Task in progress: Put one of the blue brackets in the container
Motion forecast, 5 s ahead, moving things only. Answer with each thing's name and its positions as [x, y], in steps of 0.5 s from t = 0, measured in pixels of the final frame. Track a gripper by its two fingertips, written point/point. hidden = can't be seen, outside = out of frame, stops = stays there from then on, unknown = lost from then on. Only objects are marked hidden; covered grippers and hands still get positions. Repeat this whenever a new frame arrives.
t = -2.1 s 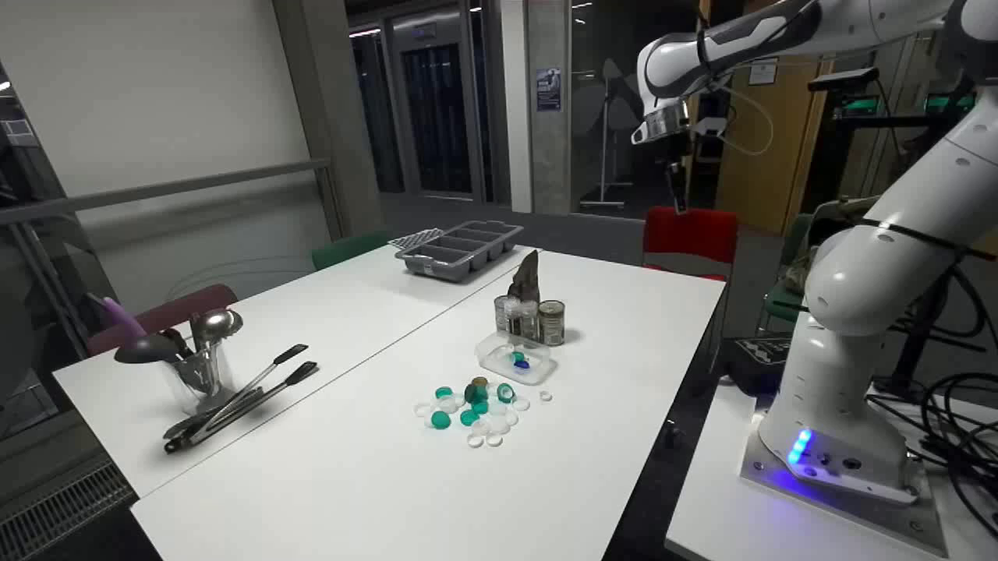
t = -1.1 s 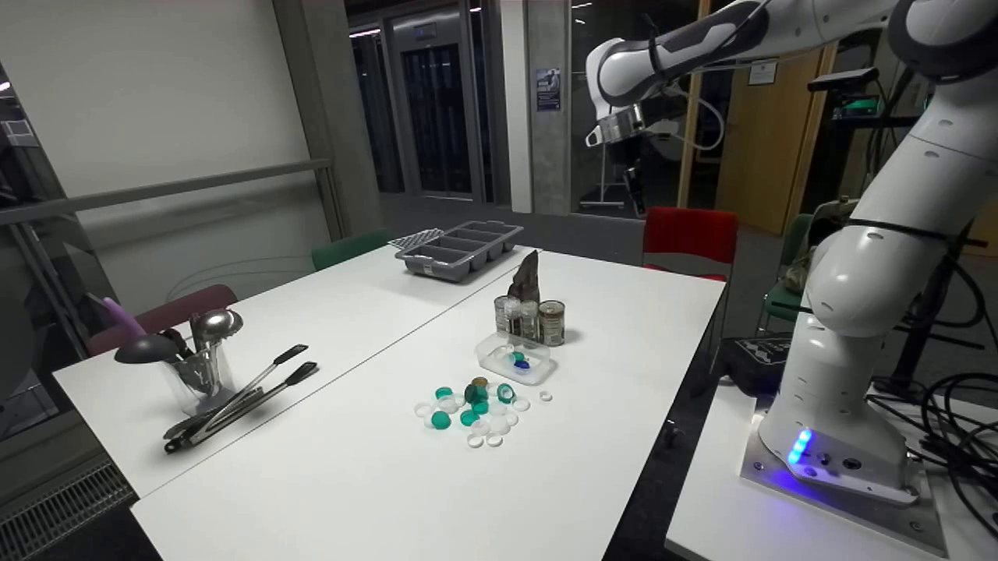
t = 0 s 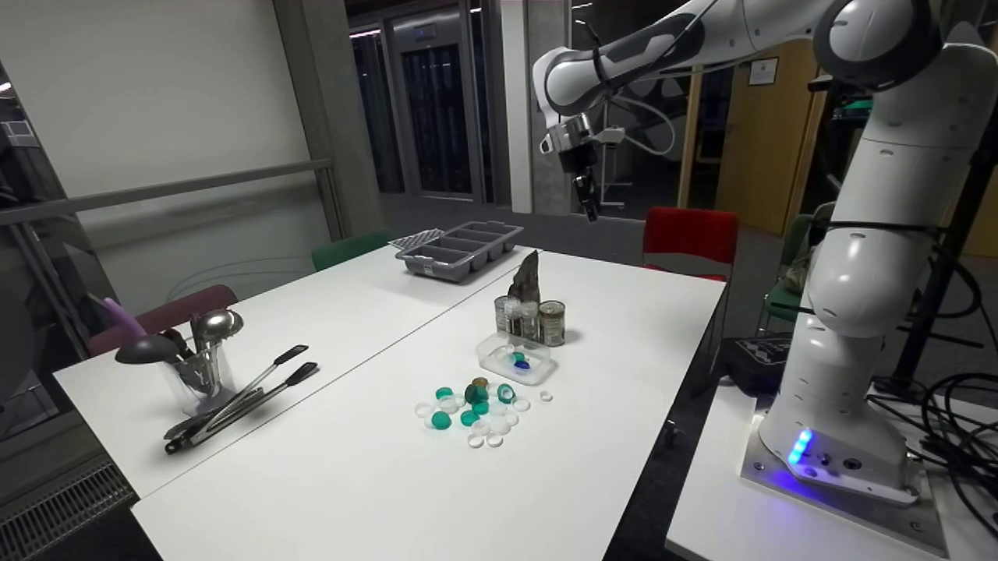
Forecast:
gripper: [598, 212]/[594, 222] [573, 235]/[568, 245] [530, 257]/[526, 270] [517, 263]/[513, 277] [501, 268]/[504, 281] [488, 307]/[501, 316] [472, 318]/[492, 326] [469, 319]/[490, 327] [472, 337]/[492, 344] [457, 345]/[477, 355] [452, 368]/[471, 377]

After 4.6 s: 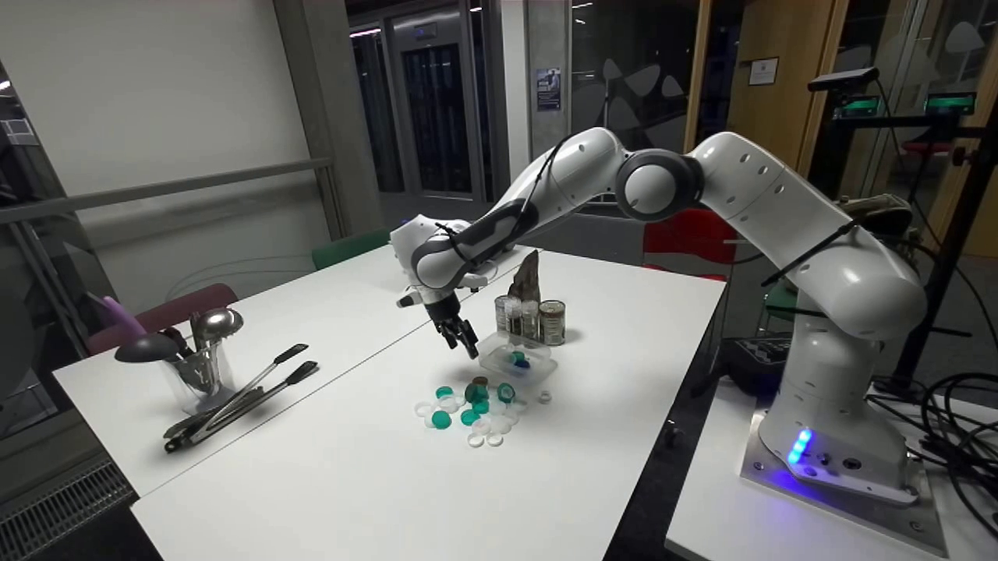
gripper: [456, 347]/[475, 357] [451, 373]/[471, 382] [454, 385]/[473, 394] [457, 388]/[474, 397] [457, 388]/[474, 398] [458, 387]/[471, 397] [460, 381]/[473, 393] [471, 381]/[484, 392] [476, 378]/[488, 388] [475, 371]/[488, 381] [466, 372]/[480, 384]

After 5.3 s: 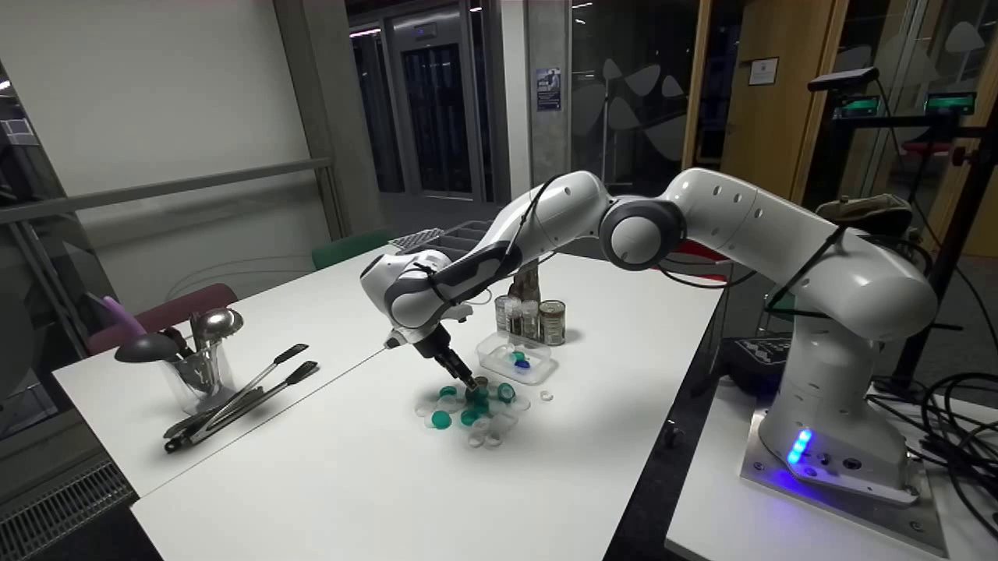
green bottle cap: [448, 391] [448, 391] [450, 390] [459, 393] [464, 394] [463, 392] [459, 385] [451, 382] [444, 395] [460, 397] [488, 390]
gripper: [460, 375]/[475, 387] [451, 378]/[469, 390] [459, 388]/[476, 401] [466, 395]/[475, 402] [470, 398]/[471, 398] [470, 398]/[470, 399] [464, 396]/[464, 396] [459, 381]/[459, 381] [444, 406]/[444, 406] [461, 402]/[461, 403] [497, 396]/[498, 396]

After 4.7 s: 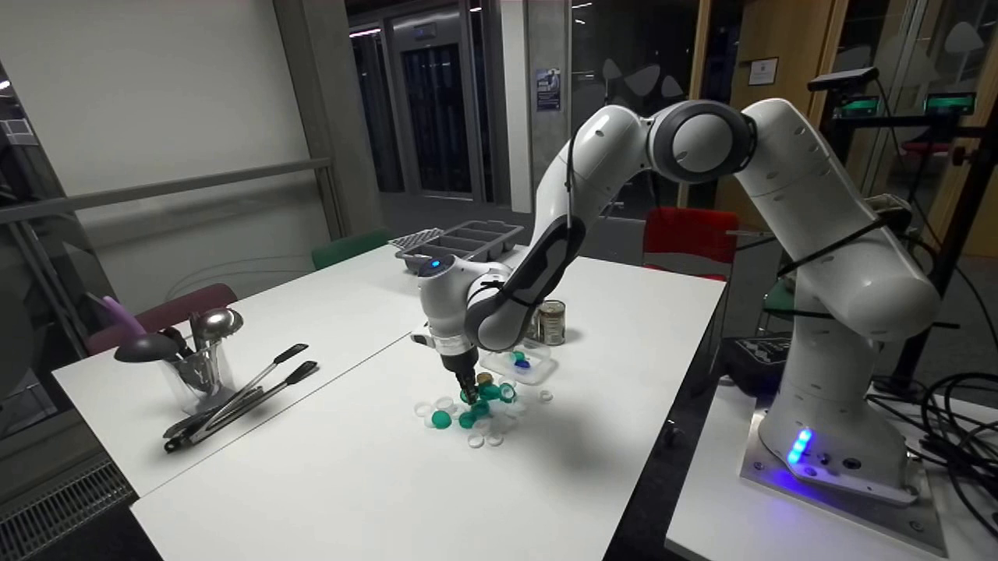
green bottle cap: [468, 396] [499, 388] [529, 380] [539, 378] [544, 377] [544, 378] [524, 353] [520, 338] [523, 333] stops
gripper: [472, 401]/[472, 401] [511, 393]/[512, 394] [536, 386]/[537, 387] [548, 382]/[548, 383] [550, 384]/[550, 384] [551, 385]/[551, 386] [525, 356]/[525, 357] [524, 345]/[524, 346] [535, 338]/[535, 338] [539, 324]/[539, 324] [530, 324]/[530, 324]

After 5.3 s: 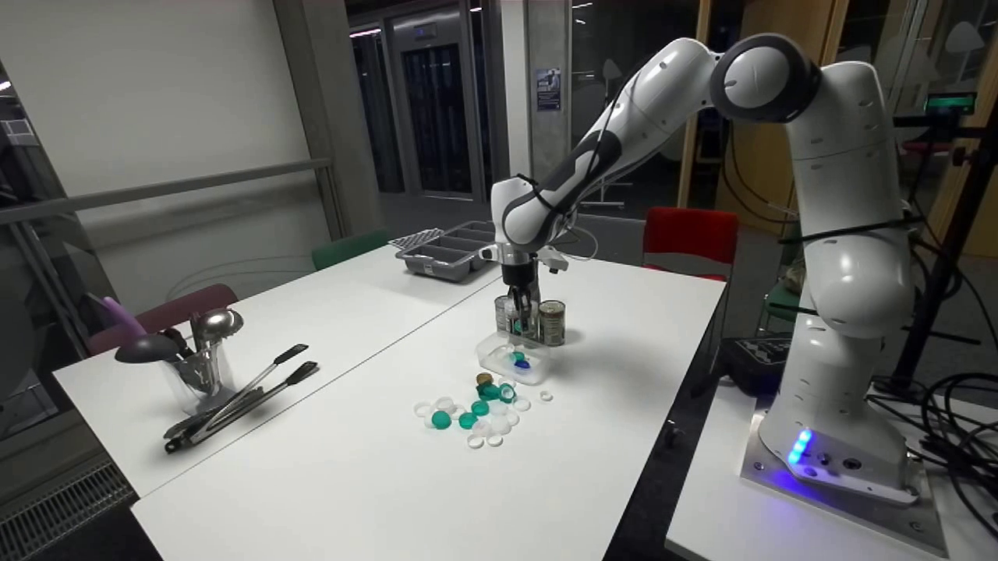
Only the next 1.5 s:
green bottle cap: [518, 327] [515, 342] [517, 363] [518, 369]
gripper: [525, 330]/[525, 330] [519, 339]/[519, 339] [515, 335]/[518, 344] [520, 308]/[528, 327]

